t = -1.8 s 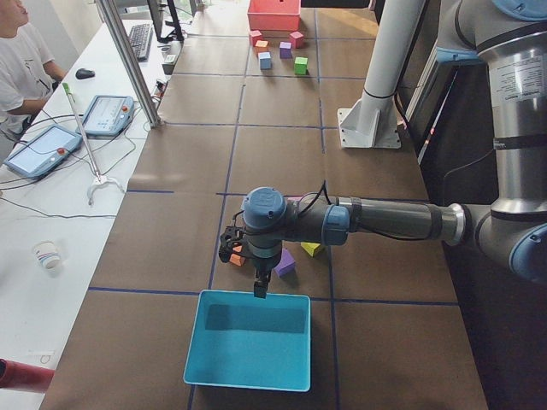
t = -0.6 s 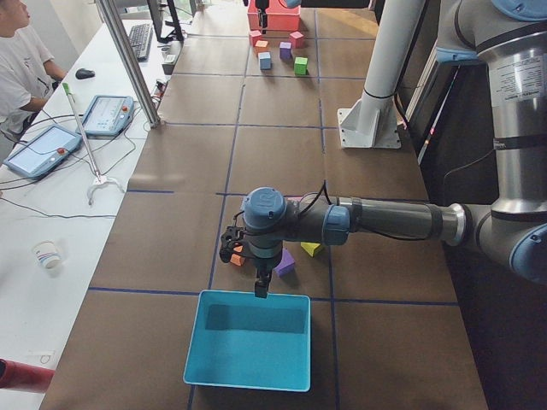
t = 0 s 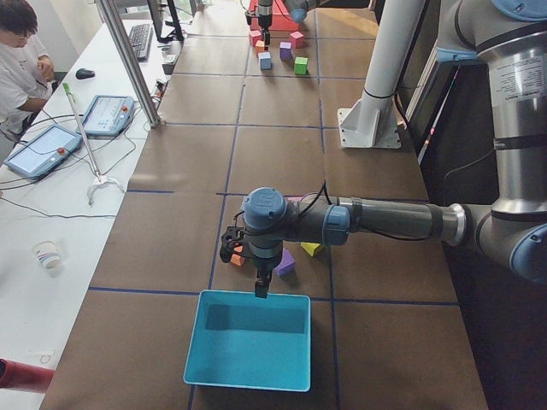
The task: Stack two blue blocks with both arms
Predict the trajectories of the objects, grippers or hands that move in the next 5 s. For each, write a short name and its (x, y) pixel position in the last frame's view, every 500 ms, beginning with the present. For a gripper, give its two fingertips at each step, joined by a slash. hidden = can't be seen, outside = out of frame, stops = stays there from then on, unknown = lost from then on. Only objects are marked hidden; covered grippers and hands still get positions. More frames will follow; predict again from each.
blue block: (265, 61) (265, 61) (265, 61) (264, 63) (257, 71) (254, 86) (253, 105) (256, 118) (260, 122) stops
left gripper: (261, 297)/(262, 285) (262, 298)/(263, 286) (263, 298)/(264, 287) (263, 299)/(265, 287) (263, 300)/(265, 288) (264, 300)/(265, 288) (265, 300)/(266, 289) (265, 301)/(267, 289) (260, 291)/(262, 279) (251, 272)/(254, 261) (242, 252)/(245, 243)
right gripper: (267, 46)/(265, 42) (267, 53)/(265, 48) (268, 60)/(266, 55) (267, 67)/(264, 62) (260, 75)/(258, 70) (256, 90)/(255, 84) (253, 109)/(254, 104) (254, 121)/(256, 114) (256, 124)/(258, 117) outside outside

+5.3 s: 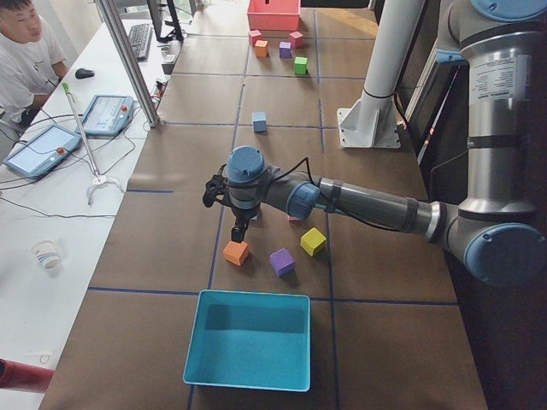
blue block: (251, 208) (251, 208) (251, 208) (251, 207) (252, 206) (250, 196) (250, 162) (254, 108) (257, 110) stops
left gripper: (237, 242)/(240, 232) (239, 231)/(242, 222) (241, 221)/(244, 211) (243, 213)/(247, 203) (246, 213)/(249, 204) (246, 205)/(249, 195) (248, 169)/(249, 161) (257, 114)/(254, 108) (260, 116)/(258, 110) (260, 117)/(257, 111) (253, 115)/(251, 109)

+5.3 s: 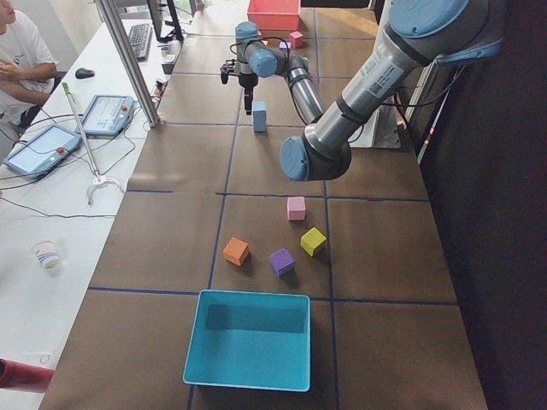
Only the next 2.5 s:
left gripper: (249, 114)/(248, 108) (237, 173)/(238, 165) (225, 231)/(229, 221) (228, 269)/(232, 258) (244, 289)/(247, 277) (256, 303)/(258, 291)

